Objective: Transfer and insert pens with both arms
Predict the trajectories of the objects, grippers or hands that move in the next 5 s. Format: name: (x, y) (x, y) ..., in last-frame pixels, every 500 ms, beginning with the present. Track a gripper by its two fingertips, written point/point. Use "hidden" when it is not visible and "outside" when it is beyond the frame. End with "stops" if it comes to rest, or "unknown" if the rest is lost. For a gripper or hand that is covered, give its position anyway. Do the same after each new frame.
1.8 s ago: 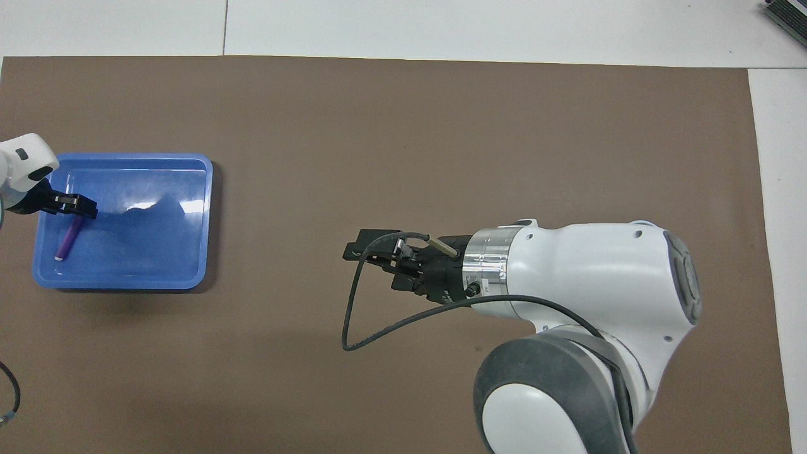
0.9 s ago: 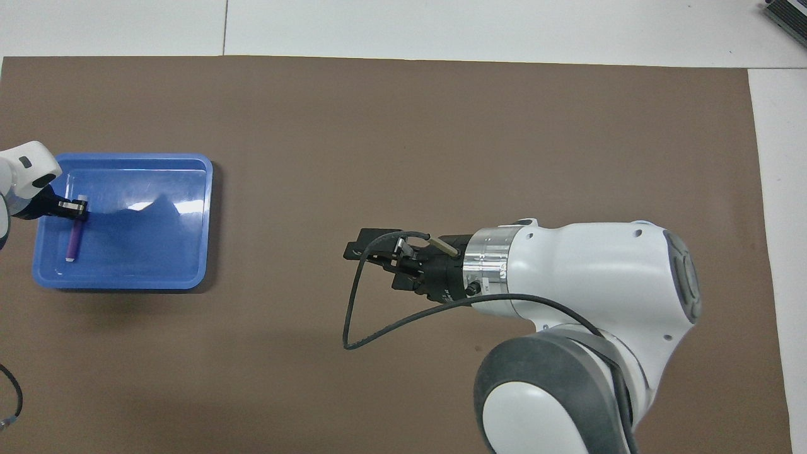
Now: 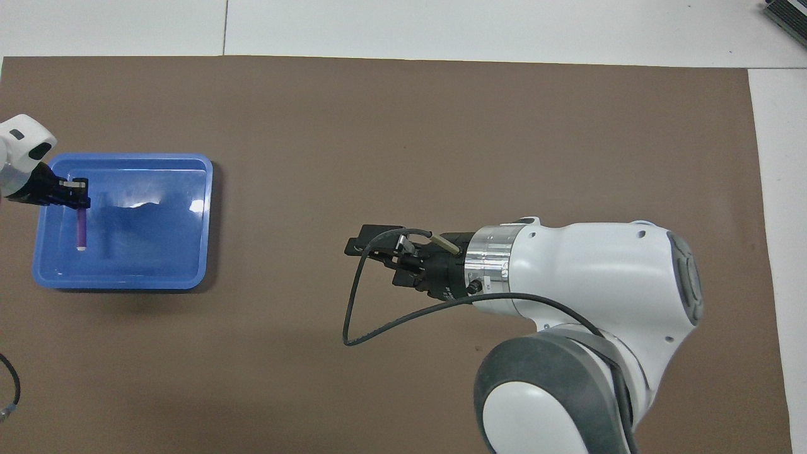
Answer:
purple pen: (81, 217) (95, 201) (106, 184) (145, 199) (191, 234) (221, 261) (224, 265) (227, 267) (229, 266) (230, 266) (243, 257)
robot's left gripper: (90, 194)/(82, 196) (94, 176)/(87, 183) (93, 169)/(90, 180) (141, 188)/(140, 200) (189, 245)/(187, 256) (207, 257)/(206, 269) (213, 259)/(212, 271) (216, 261)/(215, 274) (215, 263)/(215, 275) (217, 261)/(216, 275) (212, 238)/(208, 303)
robot's right gripper: (393, 277)/(349, 249) (393, 277)/(349, 249) (384, 277)/(341, 246) (365, 278)/(321, 247) (349, 273)/(305, 237) (301, 282)/(254, 246) (267, 294)/(217, 261) (258, 276)/(231, 259) (251, 269)/(241, 262) (252, 267)/(243, 261) (273, 258)/(264, 253)

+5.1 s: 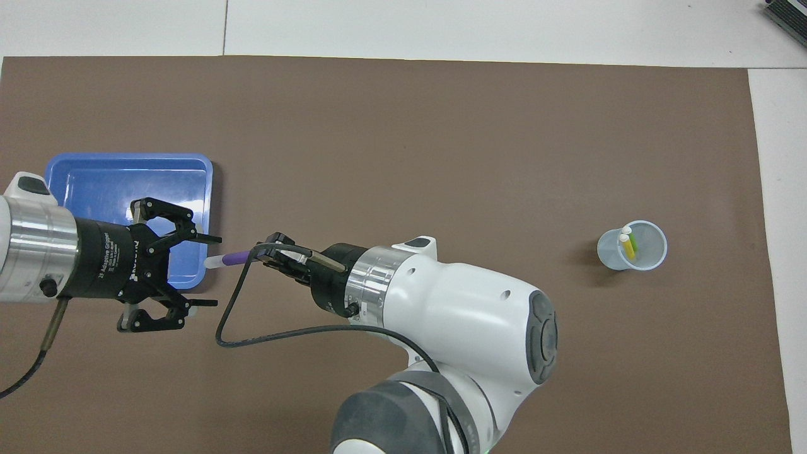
purple pen: (245, 256) (362, 258) (530, 257) (648, 241) (655, 238) (644, 242) (635, 245) (633, 246) hidden hidden (632, 245)
robot's left gripper: (210, 236)/(206, 305) (204, 250)/(176, 312) (141, 271)/(87, 301) (87, 263)/(23, 278) (62, 248)/outside (41, 236)/outside (31, 218)/outside (60, 202)/outside (100, 196)/(34, 202) (102, 174)/(33, 179) (100, 176)/(30, 181)
robot's right gripper: (281, 258)/(271, 253) (384, 250)/(373, 249) (533, 247)/(524, 252) (652, 227)/(645, 237) (656, 225)/(651, 235) (650, 235)/(645, 244) (661, 223)/(642, 256) (675, 204)/(647, 250) (670, 213)/(620, 246) (653, 200)/(596, 225) (664, 202)/(607, 224)

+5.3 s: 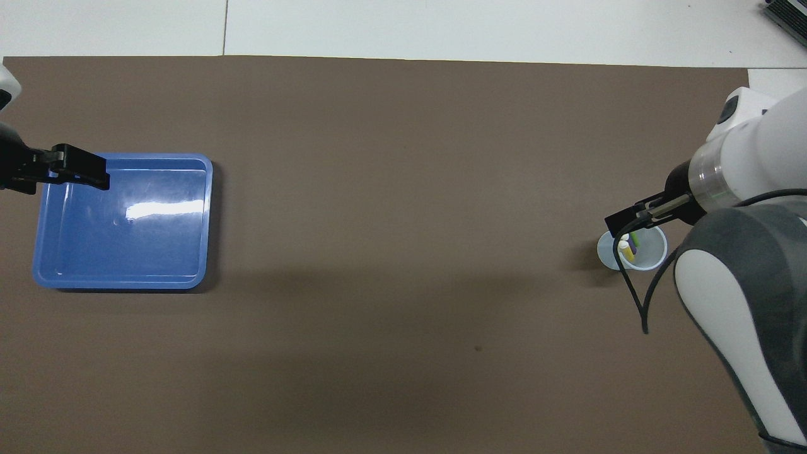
robot's right gripper: (673, 205)/(615, 226) (675, 207)/(616, 228) (677, 208)/(618, 227) (682, 208)/(622, 226) (683, 208)/(623, 226) (683, 213)/(620, 223) (691, 214)/(627, 224) (691, 215)/(627, 224) (691, 215)/(626, 224) (699, 214)/(633, 222) (744, 215)/(677, 216)

